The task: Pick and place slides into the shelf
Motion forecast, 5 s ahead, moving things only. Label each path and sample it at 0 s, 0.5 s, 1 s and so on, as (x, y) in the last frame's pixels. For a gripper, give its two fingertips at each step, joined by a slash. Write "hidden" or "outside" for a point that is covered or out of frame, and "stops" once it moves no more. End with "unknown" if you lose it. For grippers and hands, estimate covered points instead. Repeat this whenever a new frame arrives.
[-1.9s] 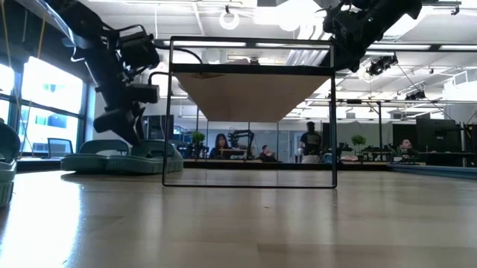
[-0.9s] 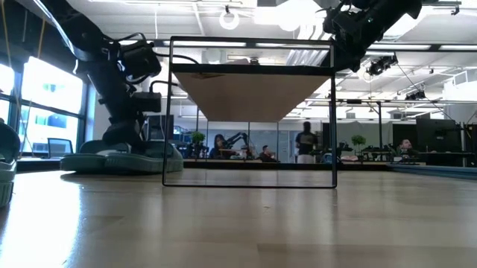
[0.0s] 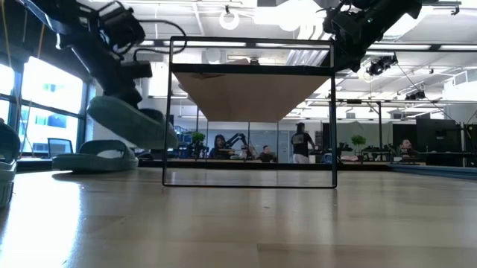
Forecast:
green slide sandal: (134, 124) (146, 78) (173, 36) (189, 30) (203, 24) (204, 23) (205, 21) (207, 22) (209, 23) (214, 25) (262, 21)
robot's left gripper: (140, 117)/(140, 117) (150, 72)/(150, 73) (173, 35)/(173, 35) (199, 29)/(199, 29) (203, 27)/(203, 27) (205, 26)/(205, 26) (206, 24)/(206, 24) (206, 24)/(206, 24) (208, 23)/(208, 23) (209, 18)/(212, 18) outside
robot's right gripper: (315, 77)/(315, 77) (312, 69)/(312, 69) outside outside outside outside (187, 12)/outside (179, 2)/outside (184, 2)/outside (191, 3)/(191, 1) outside

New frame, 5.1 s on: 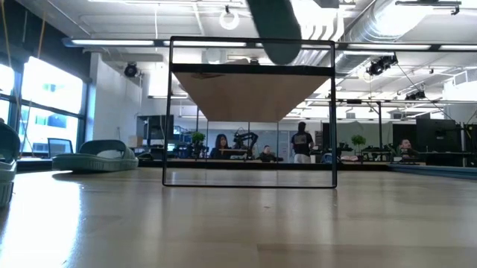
green slide sandal: (274, 20) (289, 2) hidden hidden hidden hidden hidden hidden hidden hidden (247, 2)

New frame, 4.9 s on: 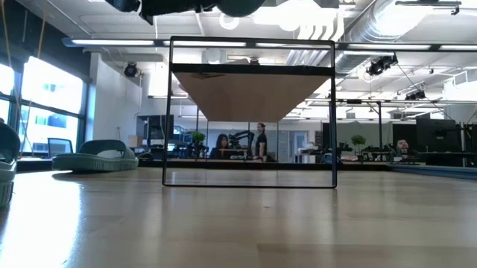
green slide sandal: (242, 1) (265, 9) (274, 14) (272, 15) (271, 16) (271, 16) (291, 29) (315, 46) (339, 64) (351, 86) (347, 109)
robot's left gripper: outside (237, 16)/(237, 17) (236, 17)/(236, 19) (234, 17)/(234, 19) (234, 17)/(234, 19) (236, 17)/(236, 19) (233, 10)/(231, 23) (224, 10)/(221, 23) (224, 14)/(221, 25) stops
robot's right gripper: outside outside outside outside/(329, 17) (306, 14)/(312, 27) (308, 18)/(309, 21) (315, 25)/(316, 28) (346, 33)/(347, 36) (367, 47)/(369, 49) (381, 60)/(384, 62) (369, 81)/(372, 82)

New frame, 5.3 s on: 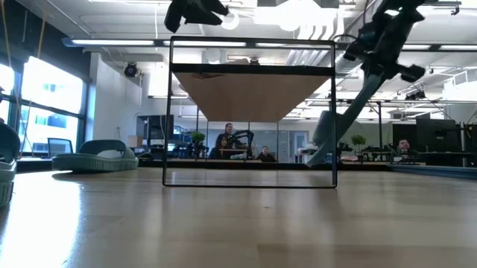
green slide sandal: (339, 123) (312, 138) (295, 147) (280, 154) (271, 158) (271, 160) (271, 161) (271, 161) (268, 161) (263, 161) (258, 161)
robot's left gripper: (227, 15)/(222, 24) (226, 16)/(222, 25) (226, 17)/(221, 26) (226, 17)/(221, 26) (226, 17)/(221, 26) (226, 18)/(221, 26) (224, 21)/(219, 29) (221, 25)/(217, 33) (218, 30)/(213, 38) (218, 30)/(213, 38) (212, 37)/(207, 44)
robot's right gripper: (363, 94)/(366, 95) (342, 118)/(345, 119) (325, 141)/(327, 142) (315, 151)/(317, 152) (306, 156)/(311, 159) (305, 162)/(320, 167) (306, 153)/(321, 158) (332, 148)/(334, 148) (329, 168)/(329, 168) (317, 170)/(317, 170) (323, 172)/(323, 172)

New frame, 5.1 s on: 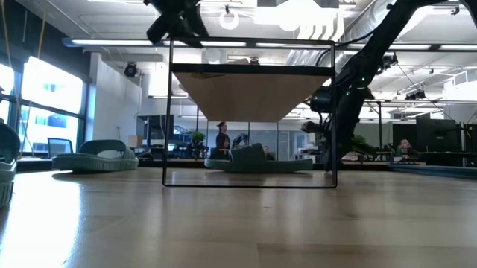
green slide sandal: (96, 158) (96, 158) (96, 158) (96, 158) (96, 158) (96, 159) (143, 159) (147, 159) stops
robot's left gripper: (208, 41)/(202, 49) (162, 76)/(155, 79) (124, 117)/(118, 119) (102, 133)/(97, 134) (67, 152)/(65, 152) (58, 162)/(57, 161) (108, 161)/(109, 158) (137, 154)/(137, 151) (154, 124)/(154, 124) (144, 123)/(141, 125) (141, 141)/(134, 148)
robot's right gripper: (327, 171)/(327, 171) (336, 136)/(336, 136) (325, 102)/(325, 102) (322, 99)/(322, 99) stops

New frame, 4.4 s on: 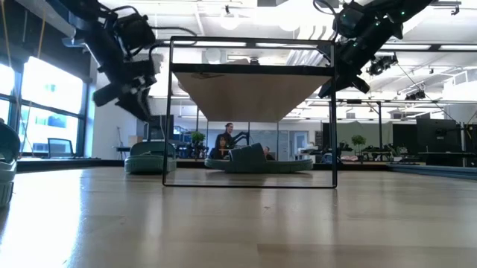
green slide sandal: (151, 159) (151, 159) (148, 158) (140, 140) (133, 125) (129, 133) (124, 145) (117, 155) stops
robot's left gripper: (148, 121)/(146, 122) (142, 137)/(134, 143) (142, 147)/(140, 151) (138, 136)/(138, 136) (122, 119)/(122, 119) (104, 121)/(104, 121) (104, 134)/(104, 134) (101, 133)/(110, 138) (117, 116)/(129, 125) (121, 88)/(125, 94) (111, 82)/(111, 82)
robot's right gripper: (319, 97)/(319, 97) (319, 97)/(319, 97) (319, 97)/(319, 97) (319, 97)/(319, 97) (313, 92)/(313, 92) (310, 88)/(310, 88) (311, 89)/(311, 89) (313, 90)/(313, 90) (314, 92)/(314, 92) (314, 91)/(314, 91) (336, 102)/(336, 102)

